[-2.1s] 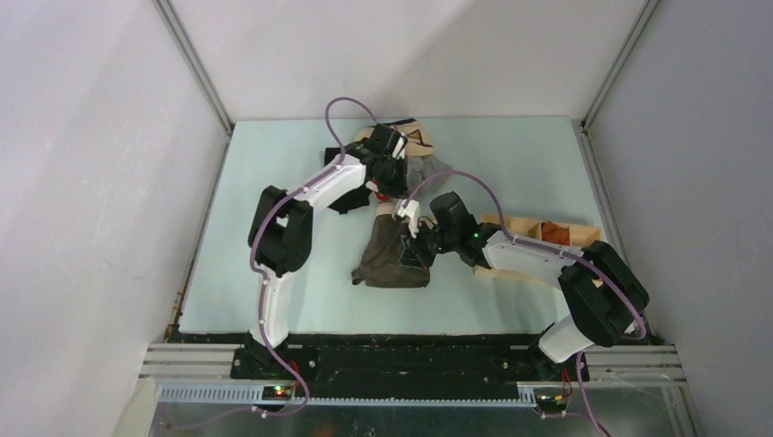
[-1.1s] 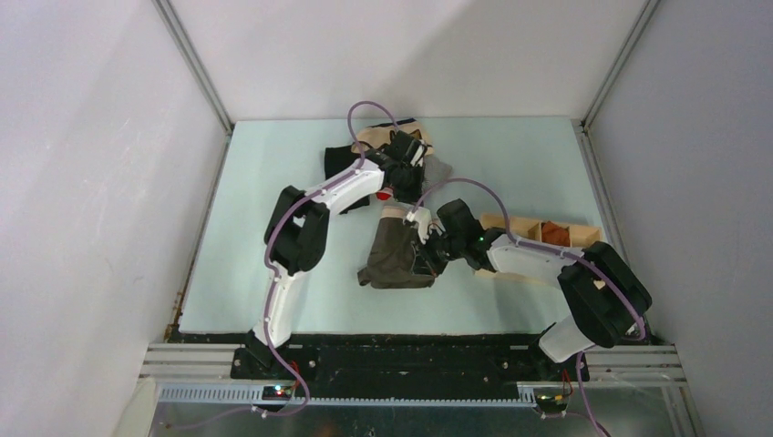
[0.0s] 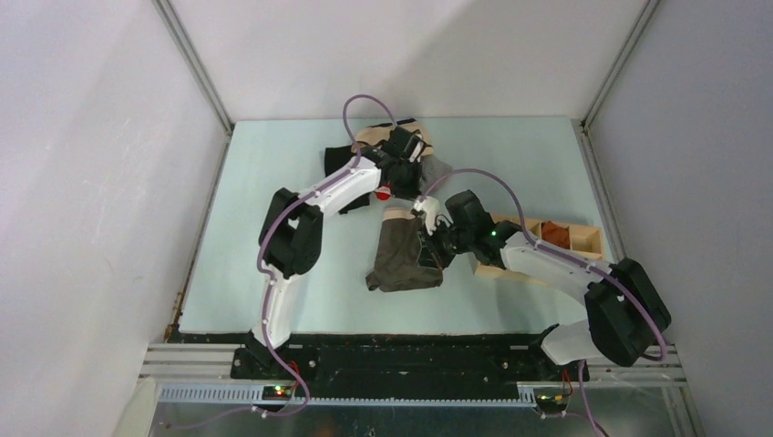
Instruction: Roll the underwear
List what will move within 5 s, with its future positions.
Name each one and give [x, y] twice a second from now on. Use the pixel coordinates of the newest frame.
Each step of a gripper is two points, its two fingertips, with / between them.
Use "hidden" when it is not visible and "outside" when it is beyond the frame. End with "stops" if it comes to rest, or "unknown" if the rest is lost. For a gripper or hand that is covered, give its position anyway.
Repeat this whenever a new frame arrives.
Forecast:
olive-brown underwear with beige waistband: [403, 255] [417, 252] [421, 252] [429, 251] [429, 251] [429, 251] [420, 252] [410, 252] [399, 253] [393, 251] [385, 249]
robot's left gripper: [419, 199]/[419, 199] [430, 196]/[430, 196] [442, 204]/[442, 204] [442, 192]/[464, 193] [367, 184]/[390, 185] [371, 227]/[390, 232] [402, 252]/[414, 255] [374, 201]/[389, 207] [352, 204]/[368, 213] [344, 254]/[362, 261] [341, 247]/[349, 253]
robot's right gripper: [416, 263]/[416, 263] [428, 258]/[428, 258] [441, 263]/[441, 263] [460, 266]/[469, 258] [456, 213]/[472, 211] [440, 215]/[462, 217] [447, 230]/[468, 235] [419, 245]/[437, 247] [417, 239]/[437, 242] [437, 213]/[452, 214] [426, 229]/[433, 229]

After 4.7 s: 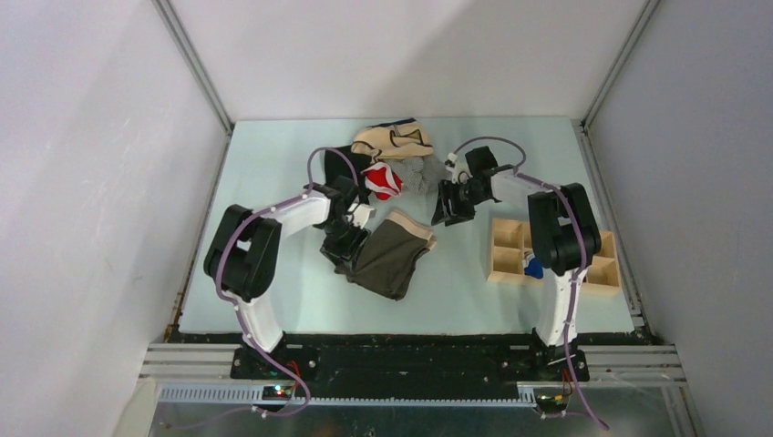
olive-brown underwear with beige waistband: [390, 255] [382, 245] [377, 239] [377, 239] [376, 240] [375, 241] [372, 247] [372, 255] [372, 263] [372, 270] [371, 277]
robot's left gripper: [340, 265]/[353, 271] [331, 215]/[342, 228] [356, 213]/[366, 234] [357, 248]/[363, 266] [352, 250]/[356, 263] [348, 258]/[348, 258] [342, 265]/[342, 265] [344, 279]/[344, 279] [343, 287]/[343, 287] [342, 284]/[342, 284] [335, 303]/[334, 306]
robot's right gripper: [432, 223]/[444, 224] [430, 237]/[440, 236] [430, 230]/[441, 229] [425, 242]/[435, 242] [421, 249]/[424, 249] [419, 243]/[419, 243] [413, 248]/[413, 248] [419, 258]/[419, 258] [419, 274]/[419, 274] [414, 285]/[414, 285] [413, 310]/[416, 310]

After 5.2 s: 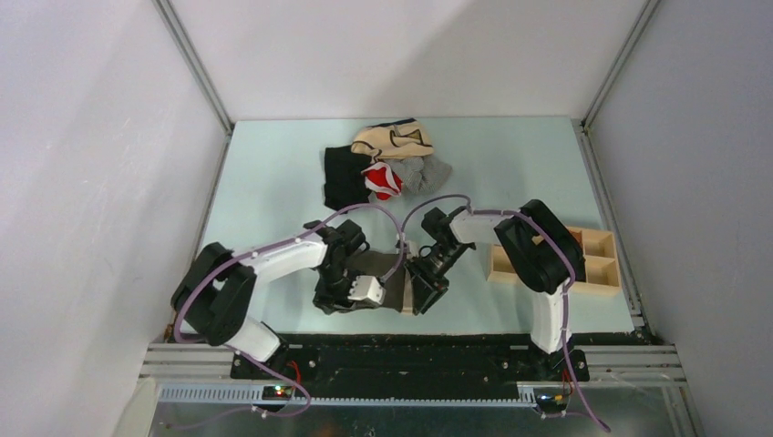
olive-brown underwear with beige waistband: [371, 280] [372, 280] [372, 280] [373, 280] [374, 266] [374, 253] stops
robot's left gripper: [336, 297]/[330, 313] [343, 255]/[348, 274] [345, 239]/[356, 241] [339, 246]/[343, 247] [342, 236]/[342, 236] [334, 199]/[338, 199] [313, 170]/[334, 193] [341, 266]/[337, 279] [341, 276]/[338, 283] stops
robot's right gripper: [414, 312]/[420, 311] [430, 259]/[435, 256] [410, 258]/[410, 258] [411, 259]/[411, 259] [411, 251]/[411, 251] [409, 211]/[409, 211] [411, 219]/[416, 199] [413, 273]/[409, 259] [413, 278]/[408, 266] [414, 286]/[409, 276] [410, 293]/[405, 281]

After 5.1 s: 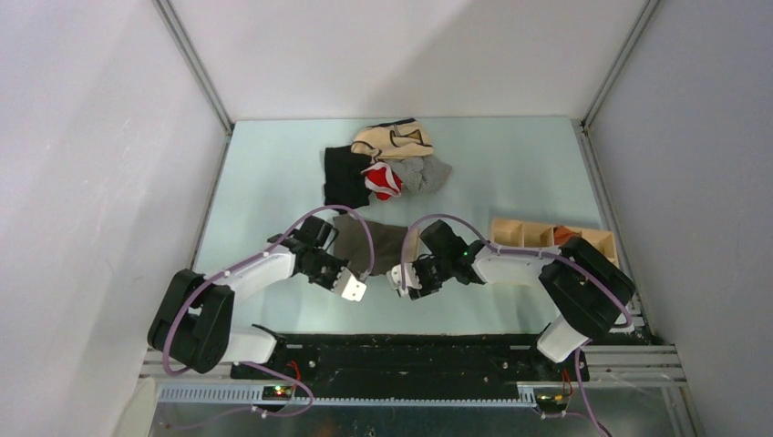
olive-brown underwear with beige waistband: [373, 249] [372, 249] [372, 249] [372, 249] [372, 250] [381, 256] [389, 261] [386, 250] stops
robot's left gripper: [341, 278]/[341, 278] [340, 279]/[340, 279] [340, 279]/[340, 279] [339, 279]/[339, 279] [337, 278]/[337, 278] [346, 287]/[346, 287] [354, 263]/[354, 263] [352, 245]/[352, 245] [348, 274]/[348, 274] [353, 261]/[353, 261] [353, 231]/[352, 235]
robot's right gripper: [410, 292]/[405, 280] [411, 283]/[409, 271] [409, 287]/[408, 273] [404, 281]/[404, 280] [413, 268]/[413, 268] [427, 280]/[427, 280] [432, 270]/[432, 270] [429, 248]/[429, 248] [432, 270]/[432, 270] [434, 268]/[434, 268] [430, 238]/[432, 238]

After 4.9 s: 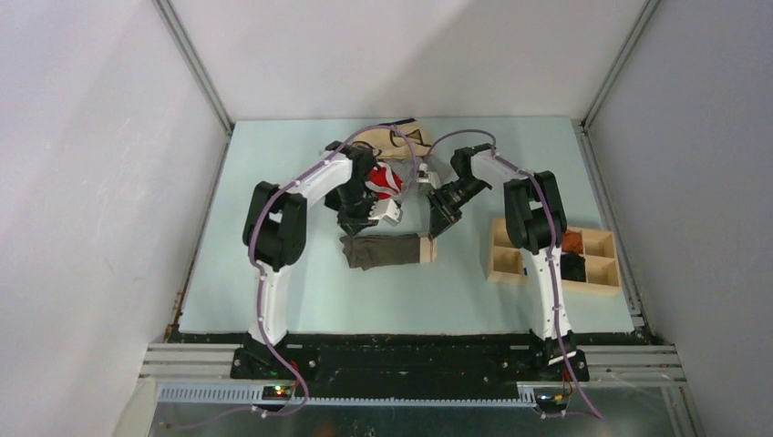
robot's left gripper: [354, 235]/[353, 238] [351, 215]/[352, 224] [348, 226]/[361, 233] [353, 237]/[363, 241] [355, 242]/[363, 246] [356, 237]/[361, 241] [379, 204]/[386, 209] [413, 220]/[415, 221] [416, 234]/[417, 235] [415, 238]/[416, 238] [407, 226]/[414, 228]

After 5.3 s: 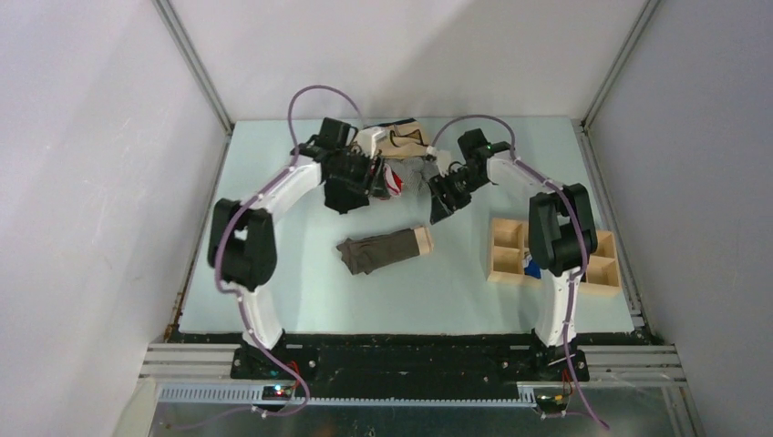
robot's left gripper: [380, 193]/[390, 197] [358, 263]/[368, 266] [349, 253]/[357, 257] [349, 214]/[359, 223] [342, 223]/[353, 230] [350, 232]/[359, 235] [355, 232]/[360, 233] [356, 239]/[356, 239] [352, 222]/[352, 222] [339, 223]/[346, 227] [336, 235]/[348, 236]
robot's right gripper: [431, 222]/[441, 215] [419, 231]/[423, 218] [424, 237]/[425, 234] [423, 285]/[427, 285] [435, 239]/[445, 232] [418, 254]/[430, 245] [413, 254]/[425, 246] [412, 253]/[422, 247] stops

